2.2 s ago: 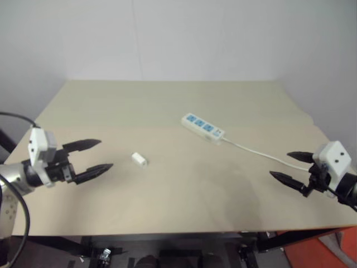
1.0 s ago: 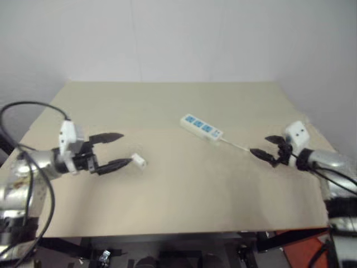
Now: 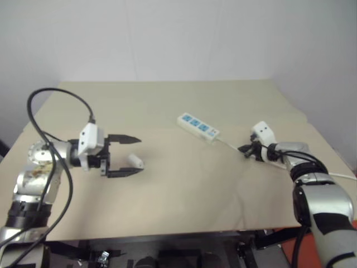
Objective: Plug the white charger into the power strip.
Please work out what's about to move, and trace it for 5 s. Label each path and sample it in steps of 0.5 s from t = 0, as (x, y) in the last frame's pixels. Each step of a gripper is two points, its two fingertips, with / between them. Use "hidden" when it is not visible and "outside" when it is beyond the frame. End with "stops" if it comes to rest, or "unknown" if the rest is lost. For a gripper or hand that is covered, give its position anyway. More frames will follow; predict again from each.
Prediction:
white power strip: (198, 127) (199, 133) (203, 143) (205, 143) (206, 143) (207, 143) (203, 144) (199, 149) (194, 162) (188, 179) (186, 179)
left gripper: (142, 141)/(144, 169) (143, 140)/(146, 168) (147, 141)/(150, 168) (147, 141)/(150, 168) (147, 141)/(150, 168) (147, 141)/(151, 168) (148, 143)/(151, 170) (149, 140)/(149, 167) (151, 135)/(144, 162) (150, 147)/(131, 165) (149, 157)/(122, 171)
right gripper: (240, 146)/(237, 149) (236, 155)/(233, 157) (239, 160)/(236, 162) (237, 152)/(229, 156) (232, 152)/(219, 157) (226, 152)/(209, 159) (222, 152)/(204, 158) (220, 153)/(205, 162) (218, 160)/(208, 176) (212, 172)/(209, 192) (209, 171)/(206, 192)

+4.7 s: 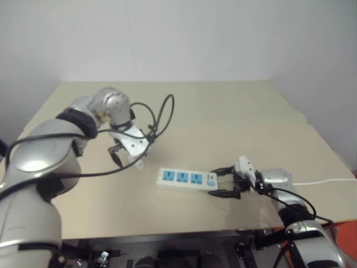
white power strip: (187, 180) (185, 178) (184, 176) (183, 174) (183, 174) (182, 173) (180, 174) stops
white charger: (136, 162) (134, 162) (134, 163) (134, 163) (140, 162) (165, 122) (169, 139) (180, 161) (186, 167) stops
left gripper: (147, 154)/(122, 168) (150, 159)/(122, 173) (150, 162)/(126, 176) (148, 163)/(129, 174) (146, 163)/(136, 170) (172, 121)/(167, 130) (175, 130)/(175, 138) (187, 152)/(188, 160) (193, 160)/(194, 168) stops
right gripper: (210, 172)/(208, 193) (208, 171)/(205, 192) (207, 169)/(203, 190) (206, 169)/(202, 188) (206, 168)/(201, 188) (205, 168)/(200, 188) (203, 167)/(199, 187) stops

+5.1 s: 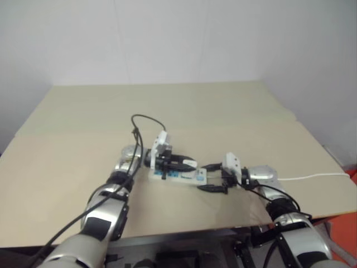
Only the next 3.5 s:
left gripper: (196, 161)/(196, 169) (194, 164)/(194, 171) (193, 165)/(193, 172) (192, 166)/(192, 174) (191, 167)/(191, 176) (188, 165)/(187, 182) (170, 164)/(169, 186) (132, 160)/(130, 185)
right gripper: (201, 167)/(197, 187) (200, 167)/(196, 187) (199, 168)/(195, 188) (199, 169)/(195, 189) (199, 170)/(194, 189) (199, 170)/(195, 189) (205, 171)/(202, 191) (219, 174)/(218, 195)

